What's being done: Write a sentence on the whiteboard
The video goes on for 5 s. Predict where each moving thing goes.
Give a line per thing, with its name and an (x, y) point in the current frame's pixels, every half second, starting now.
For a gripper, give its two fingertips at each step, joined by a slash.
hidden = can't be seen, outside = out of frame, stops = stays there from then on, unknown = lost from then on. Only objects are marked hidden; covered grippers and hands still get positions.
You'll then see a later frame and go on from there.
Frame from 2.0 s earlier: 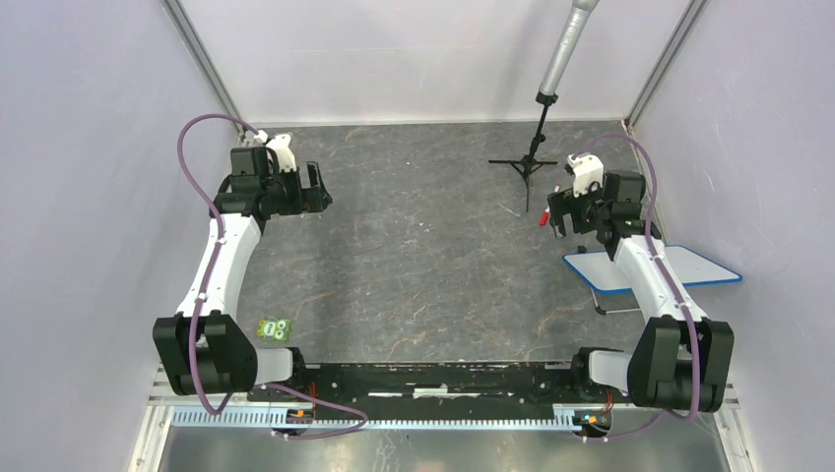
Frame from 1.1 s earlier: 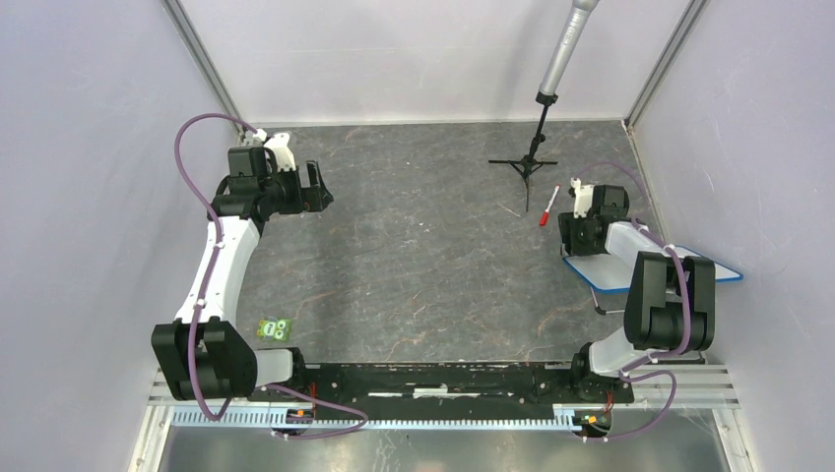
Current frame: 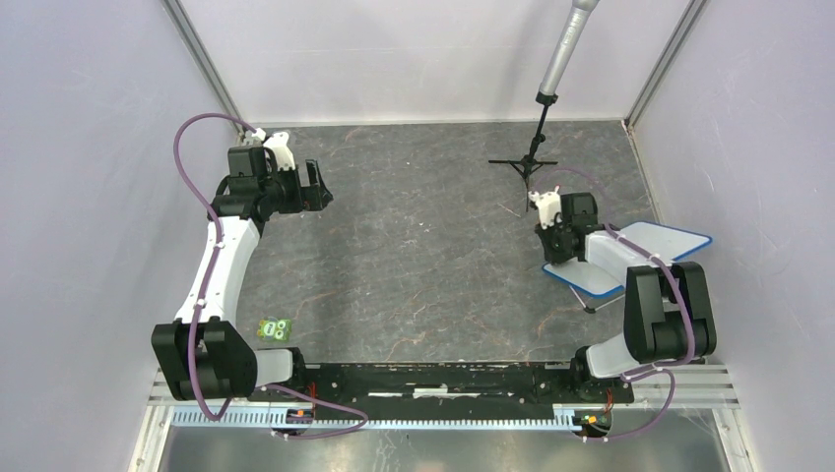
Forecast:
blue-framed whiteboard: (628, 258) (560, 246) (499, 233) (490, 218) (514, 215) (513, 216) (512, 219) (511, 219) (496, 215) (465, 213) (440, 211)
robot's left gripper: (298, 198)/(331, 196) (298, 198)/(330, 196) (292, 204)/(326, 199) (304, 205)/(335, 201) (316, 207)/(345, 206) (386, 220)/(408, 231) (442, 230)/(457, 244) (453, 231)/(463, 240) (448, 233)/(449, 234) (409, 243)/(411, 244) (401, 254)/(403, 255)
robot's right gripper: (546, 257)/(549, 255) (491, 278)/(493, 274) (458, 300)/(457, 295) (481, 292)/(478, 288) (503, 296)/(488, 277) (482, 288)/(483, 252) (497, 257)/(521, 226) (499, 254)/(526, 225) (497, 248)/(523, 219) (492, 249)/(518, 223) (492, 253)/(520, 229)

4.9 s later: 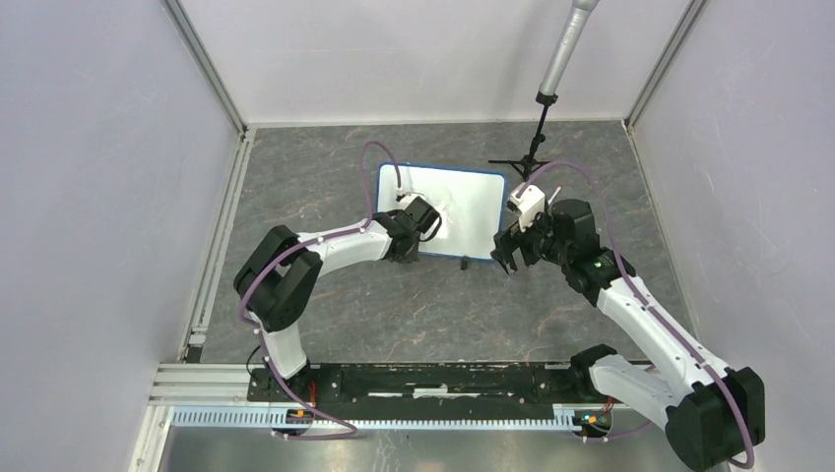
blue-framed whiteboard: (440, 211) (441, 210) (441, 210) (441, 210) (441, 210) (440, 210) (440, 224) (439, 249) (446, 262) (447, 271) (447, 274)
robot's left gripper: (401, 254)/(402, 254) (404, 254)/(430, 255) (376, 206)/(411, 201) (276, 183)/(313, 166) (269, 188)/(306, 169) (265, 188)/(302, 169) (263, 188)/(300, 169) (268, 189)/(304, 170) (273, 189)/(309, 171) (275, 190)/(311, 172) (285, 190)/(321, 174)
robot's right gripper: (492, 252)/(519, 228) (497, 260)/(526, 239) (480, 270)/(502, 254) (473, 268)/(493, 258) (457, 260)/(475, 252) (466, 254)/(470, 253) (474, 264)/(475, 263) (487, 276)/(488, 276) (497, 286)/(497, 285) (493, 308)/(499, 294) (487, 324)/(495, 296)

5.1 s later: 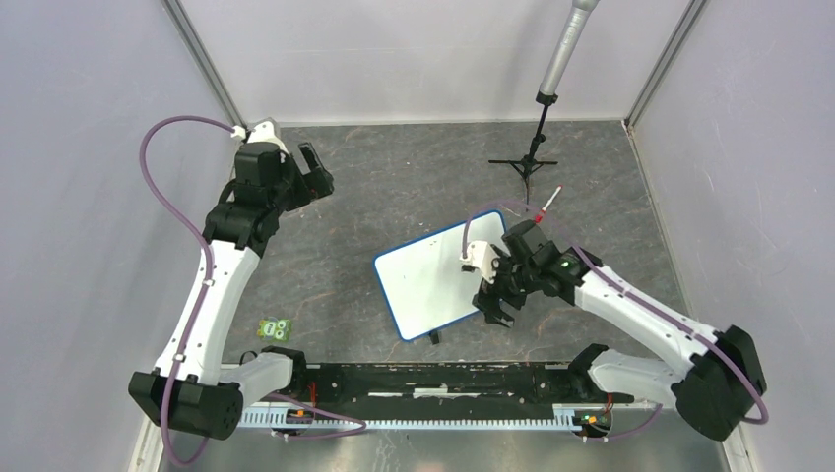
white marker pen: (548, 205) (548, 205) (548, 205) (548, 205) (551, 200) (561, 186) (572, 172) (523, 126) (471, 116) (459, 112) (442, 123)
red marker cap: (539, 216) hidden (539, 216) (539, 216) (543, 214) (557, 205) (571, 195) (521, 156) (467, 145) (453, 140) (432, 149)
robot's left gripper: (293, 190)/(329, 176) (300, 190)/(336, 178) (288, 190)/(325, 176) (283, 191)/(320, 176) (283, 193)/(320, 178) (283, 193)/(320, 178) (300, 186)/(337, 179) (337, 159)/(368, 162) (422, 143)/(451, 150) (447, 145)/(462, 148) (436, 147)/(436, 147)
robot's right gripper: (486, 319)/(495, 284) (542, 223)/(571, 212) (553, 191)/(576, 193) (548, 195)/(567, 198) (547, 197)/(564, 199) (561, 201)/(563, 201) (573, 173)/(574, 173) (532, 105)/(532, 105) (470, 108)/(470, 108) (460, 105)/(460, 105) (446, 112)/(482, 102)

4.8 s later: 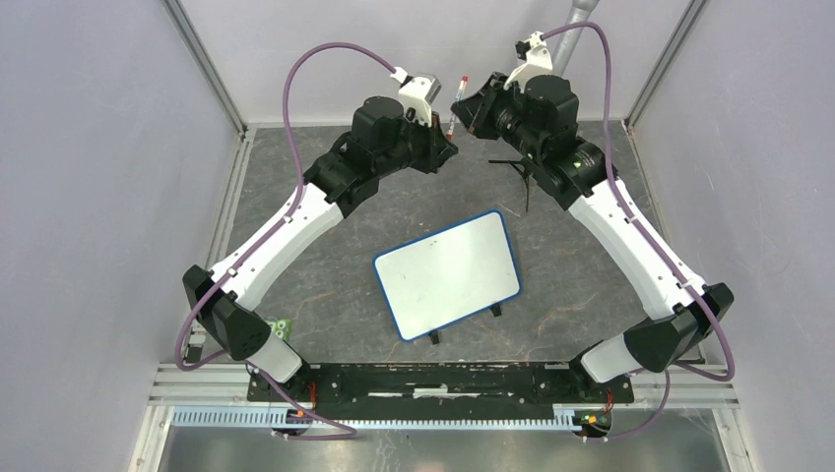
white marker pen: (455, 111) (426, 137) (416, 174) (429, 207) (443, 215) (451, 220) (454, 222) (454, 222) (444, 231) (436, 242) (436, 243)
red marker cap: (447, 138) (413, 161) (394, 173) hidden hidden hidden hidden hidden (427, 232) (419, 244) (418, 246)
robot's left gripper: (454, 147)/(454, 147) (409, 156)/(409, 156) (395, 202)/(395, 203) (406, 221)/(406, 222) (412, 225)/(412, 225) (414, 226)/(414, 227) (417, 226)/(417, 227) (412, 215)/(417, 247) (383, 208)/(399, 231) (405, 222)/(414, 238) (420, 245)/(424, 257)
robot's right gripper: (456, 104)/(460, 105) (467, 137)/(501, 106) (467, 185)/(481, 154) (445, 218)/(449, 195) (435, 228)/(436, 218) (435, 229)/(437, 224) (435, 230)/(436, 228) (438, 227)/(439, 226) (450, 232)/(450, 230) (445, 244)/(444, 242) (438, 244)/(438, 242)

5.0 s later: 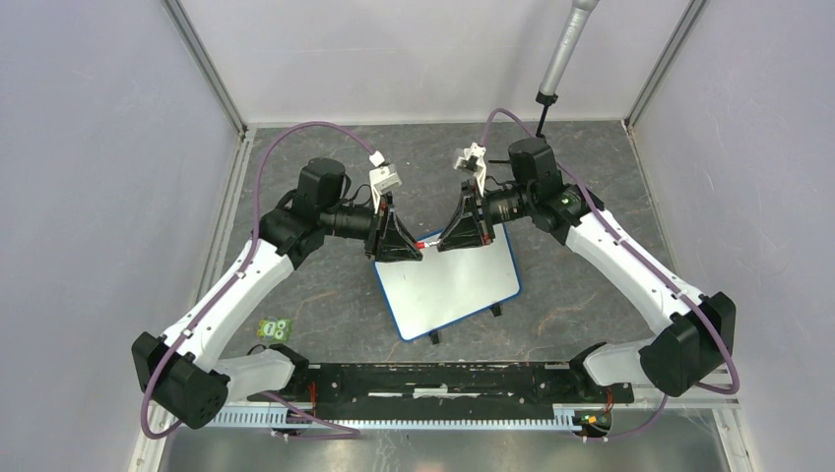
white marker pen: (436, 243) (437, 244) (437, 238) (438, 236) (450, 219) (473, 205) (468, 232) (456, 257) (449, 267) (437, 267) (419, 269)
red marker cap: (417, 246) (418, 249) (419, 244) (419, 242) (409, 239) (358, 222) hidden hidden (321, 262) stops
robot's left gripper: (421, 248)/(423, 256) (422, 253)/(422, 255) (423, 247)/(424, 249) (424, 245)/(424, 246) (421, 243)/(422, 245) (362, 224)/(364, 225) (323, 246)/(325, 247) (321, 258)/(323, 259) (322, 263)/(329, 265) (324, 243)/(339, 248) (356, 238)/(366, 244)
robot's right gripper: (438, 245)/(437, 243) (437, 246)/(437, 244) (438, 241)/(438, 238) (437, 234)/(437, 232) (442, 230)/(442, 229) (478, 194)/(479, 192) (473, 230)/(474, 228) (457, 255)/(457, 252) (447, 267)/(447, 265) (438, 262)/(439, 259) (415, 269)/(415, 266)

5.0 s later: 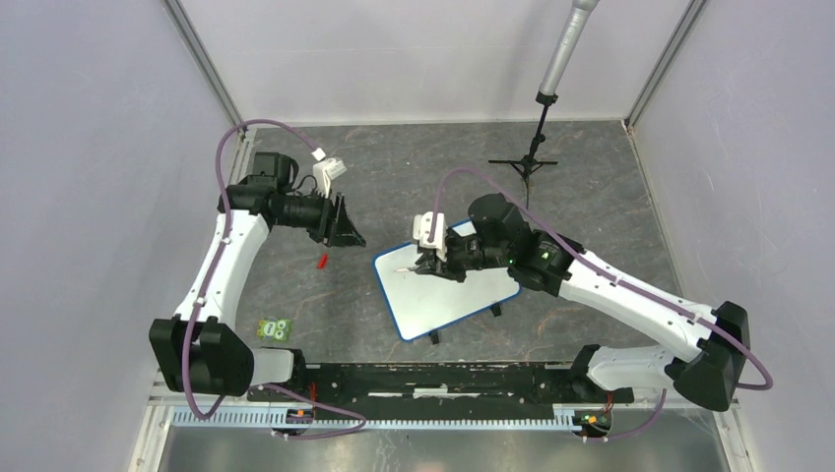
white marker pen: (419, 269) (415, 268) (411, 267) (408, 267) (407, 269) (407, 278) (409, 291) (408, 284) (406, 278) stops
robot's left gripper: (355, 236)/(365, 242) (373, 253)/(380, 257) (381, 258)/(382, 259) stops
robot's right gripper: (416, 268)/(416, 265) (409, 269)/(410, 266) (406, 270)/(406, 267) (400, 262)/(400, 259) (400, 264)/(400, 260) (403, 278)/(403, 275) (404, 286)/(405, 283) (398, 267)/(399, 264) (399, 266)/(400, 263) (401, 259)/(401, 256) (410, 262)/(410, 259)

